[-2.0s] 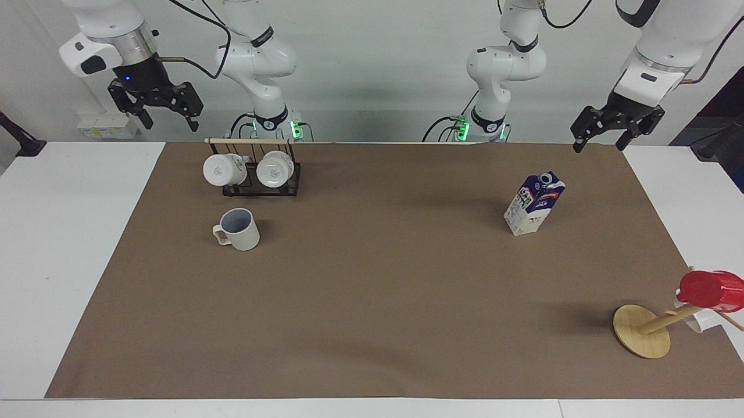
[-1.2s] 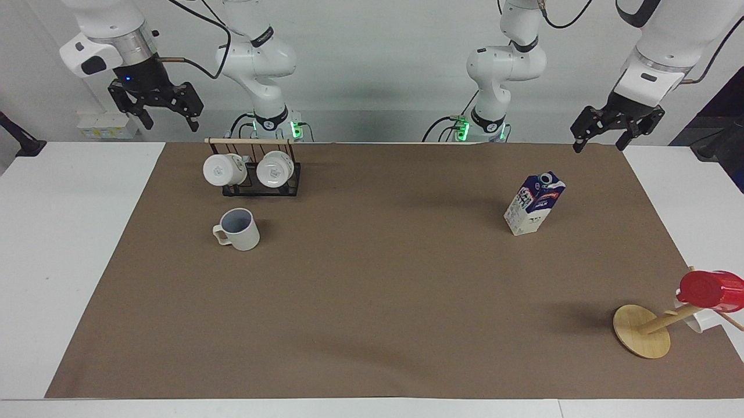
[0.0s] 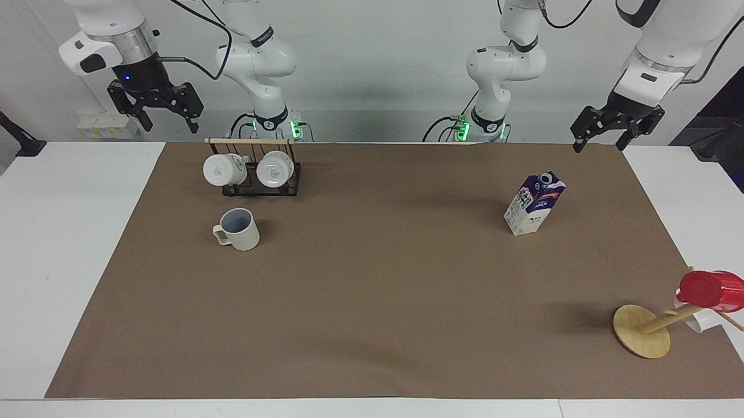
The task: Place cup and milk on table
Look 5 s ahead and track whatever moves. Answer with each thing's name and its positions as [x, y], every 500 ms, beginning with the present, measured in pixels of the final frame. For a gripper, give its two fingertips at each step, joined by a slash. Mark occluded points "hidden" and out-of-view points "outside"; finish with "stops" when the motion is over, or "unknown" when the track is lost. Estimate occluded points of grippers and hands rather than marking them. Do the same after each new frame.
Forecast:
white mug with dark interior: [237, 229] [237, 229] [237, 229] [237, 229] [237, 229] [237, 228] [235, 224] [231, 214] [256, 215] [302, 222] [342, 226]
robot's left gripper: [579, 150]/[619, 147] [579, 150]/[619, 147] [579, 150]/[619, 147] [579, 150]/[619, 147] [579, 150]/[619, 147] [579, 150]/[619, 147] [579, 150]/[619, 147] [579, 150]/[619, 147] [572, 152]/[611, 150] [551, 165]/[587, 162] [540, 176]/[575, 175]
robot's right gripper: [150, 128]/[193, 130] [172, 158]/[213, 160] [210, 195]/[247, 195] [228, 213]/[262, 212] [235, 223]/[267, 222] [242, 225]/[263, 224] [253, 226]/[254, 226] [248, 211]/[249, 211] [271, 206]/[272, 205] [319, 215]/[320, 214] [361, 219]/[362, 218]

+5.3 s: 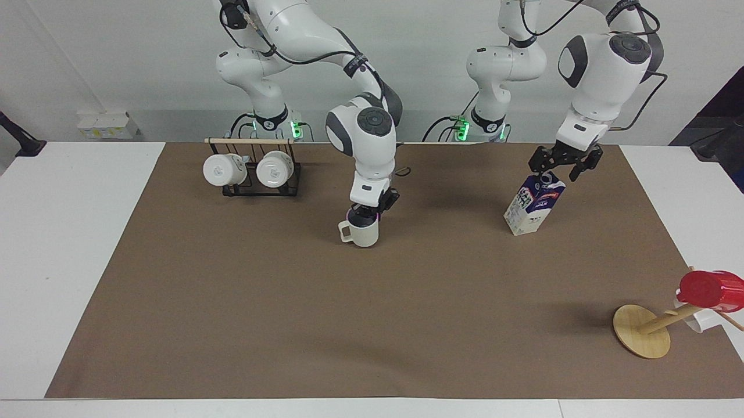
blue and white milk carton: [534, 204] [534, 204] [534, 204] [534, 205] [516, 203] [465, 202] [432, 211] [424, 217] stops
robot's left gripper: [537, 181]/[571, 179] [529, 188]/[562, 186] [534, 191]/[553, 190] [539, 191]/[554, 190] [526, 188]/[541, 188] [463, 179]/[478, 180] [428, 198]/[443, 197] [419, 203]/[436, 203] [411, 201]/[444, 201] [429, 178]/[464, 177] [507, 142]/[546, 143]
robot's right gripper: [375, 221]/[376, 220] [382, 219]/[383, 219] [380, 221]/[384, 219] [370, 220]/[395, 210] [335, 196]/[369, 186] [275, 189]/[313, 185] [247, 174]/[288, 171] [209, 150]/[252, 151] [171, 138]/[214, 143] [143, 130]/[184, 136] [151, 137]/[192, 143]

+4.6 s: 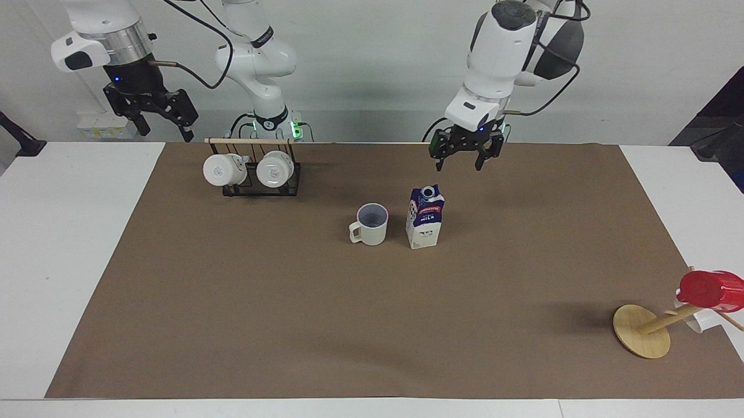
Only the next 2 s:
robot's left gripper: [440, 170]/[476, 170] [522, 136]/[561, 138] [560, 129]/[599, 131] stops

